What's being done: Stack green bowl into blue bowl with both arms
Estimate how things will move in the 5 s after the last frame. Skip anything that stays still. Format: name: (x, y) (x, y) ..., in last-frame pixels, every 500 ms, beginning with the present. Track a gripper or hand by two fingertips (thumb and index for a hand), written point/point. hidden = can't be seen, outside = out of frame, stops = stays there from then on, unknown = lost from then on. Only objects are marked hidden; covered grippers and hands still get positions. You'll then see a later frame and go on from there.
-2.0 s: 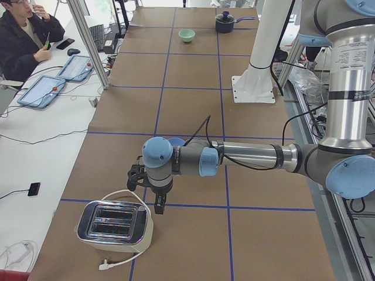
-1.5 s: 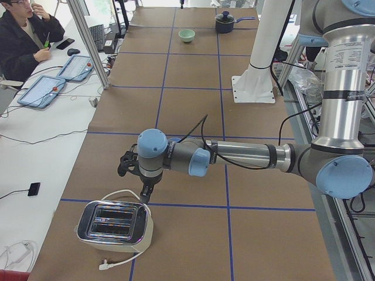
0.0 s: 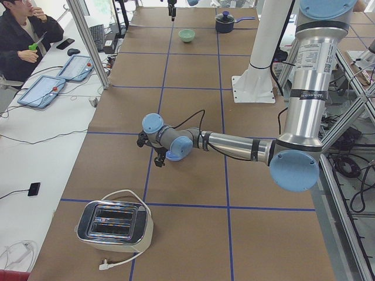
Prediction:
blue bowl: (175, 149) (175, 149) (175, 143) (173, 123) (172, 102) (174, 87) (182, 84) (186, 84) stops
hand on the left: (34, 51)/(38, 55) (33, 52)/(37, 56) (35, 52)/(39, 56) (44, 50)/(48, 53) (52, 48)/(57, 51) (61, 47)/(66, 50) (70, 49)/(76, 52) (74, 49)/(80, 52) stops
hand on the right: (32, 12)/(31, 8) (32, 21)/(30, 21) (32, 29)/(30, 33) (35, 35)/(32, 38) (37, 42)/(34, 44) (39, 47)/(36, 49) (41, 50)/(37, 53) stops
robot's left gripper: (163, 165)/(170, 149) (163, 166)/(170, 152) (166, 159)/(167, 157) (164, 144)/(164, 143) (166, 111)/(166, 110) (176, 92)/(176, 92) (184, 90)/(184, 89) (185, 90)/(185, 90) (182, 92)/(183, 86) (177, 94)/(179, 83) (156, 111)/(161, 100)

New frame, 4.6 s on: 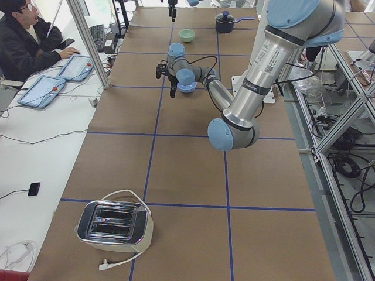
green bowl: (187, 36) (187, 36) (187, 36) (187, 36) (187, 36) (187, 36) (186, 35) (182, 34) (178, 39) (173, 50) (179, 64)
robot's left gripper: (172, 97)/(175, 86) (148, 120)/(155, 109) (134, 162)/(146, 148) (137, 209)/(149, 189) (143, 221)/(152, 198) (147, 222)/(155, 198) (149, 222)/(156, 199) stops
robot's right gripper: (173, 23)/(171, 18) (176, 23)/(173, 18) (179, 23)/(177, 18) (184, 24)/(181, 20) (184, 29)/(180, 24) (183, 33)/(180, 29) (183, 34)/(182, 33) (182, 33)/(182, 32) (174, 30)/(174, 30) (171, 45)/(171, 44) (180, 62)/(180, 62)

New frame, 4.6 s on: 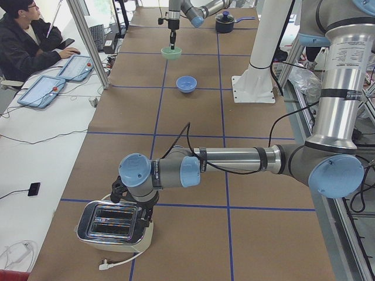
green bowl: (171, 53) (182, 69) (187, 77) (187, 80) stops
robot's right gripper: (172, 51)/(172, 50) (183, 66)/(183, 65) (188, 73)/(188, 73) (187, 75)/(187, 74) (186, 76)/(186, 76) (187, 76)/(187, 76) (187, 76)/(187, 76) (186, 77)/(187, 74) (178, 69)/(180, 63) (162, 44)/(164, 39) (161, 22)/(162, 17)

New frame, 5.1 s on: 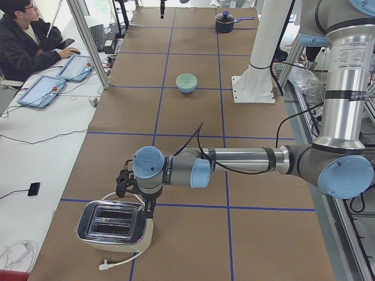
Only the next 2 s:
robot's left gripper: (151, 212)/(154, 189) (155, 206)/(159, 184) (162, 205)/(165, 183) (162, 202)/(166, 180) (163, 200)/(167, 179)
robot's right gripper: (162, 19)/(163, 14) (176, 9)/(177, 4) (184, 8)/(184, 3) stops

